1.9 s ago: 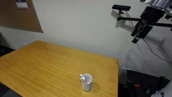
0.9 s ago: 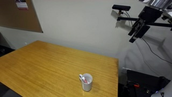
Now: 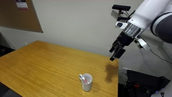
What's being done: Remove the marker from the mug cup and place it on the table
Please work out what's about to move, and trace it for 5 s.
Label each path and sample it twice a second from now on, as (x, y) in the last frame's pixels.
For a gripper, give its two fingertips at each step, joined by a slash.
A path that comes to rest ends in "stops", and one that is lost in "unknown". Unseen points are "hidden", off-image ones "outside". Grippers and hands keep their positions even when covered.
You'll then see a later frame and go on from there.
gripper: (110, 52)/(111, 59) (106, 58)/(107, 67) (101, 63)/(100, 73) (98, 66)/(96, 75) (97, 67)/(95, 77) (97, 67)/(95, 77) (96, 69)/(94, 79) (95, 71)/(93, 80) (93, 76)/(91, 84) (90, 77)/(88, 82) (89, 75)/(87, 79)

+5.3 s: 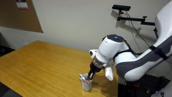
red and white marker: (86, 82) (86, 82) (86, 82) (86, 82) (86, 82) (86, 82) (86, 82) (85, 79) (85, 73) (85, 65) (89, 58)
gripper: (89, 75)/(87, 79) (89, 76)/(88, 80) (88, 77)/(87, 81) (88, 77)/(86, 81) (87, 77)/(85, 81) (86, 79)/(85, 82) (85, 79)/(85, 81) (85, 77)/(84, 79) (84, 70)/(83, 72) (84, 62)/(83, 65) (86, 53)/(85, 55)

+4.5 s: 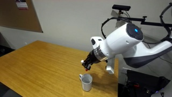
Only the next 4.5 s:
red and white marker: (84, 66) (89, 59) (93, 52) (97, 49) (100, 54) (100, 59) (98, 63) (95, 66) (94, 68) (94, 68)
gripper: (84, 63)/(83, 65) (86, 54)/(85, 56) (91, 47)/(90, 49) (97, 47)/(95, 48) (100, 51)/(98, 52) (100, 55)/(98, 56) (97, 58)/(96, 59) (97, 58)/(93, 61) (96, 55)/(90, 60) (97, 54)/(91, 58)

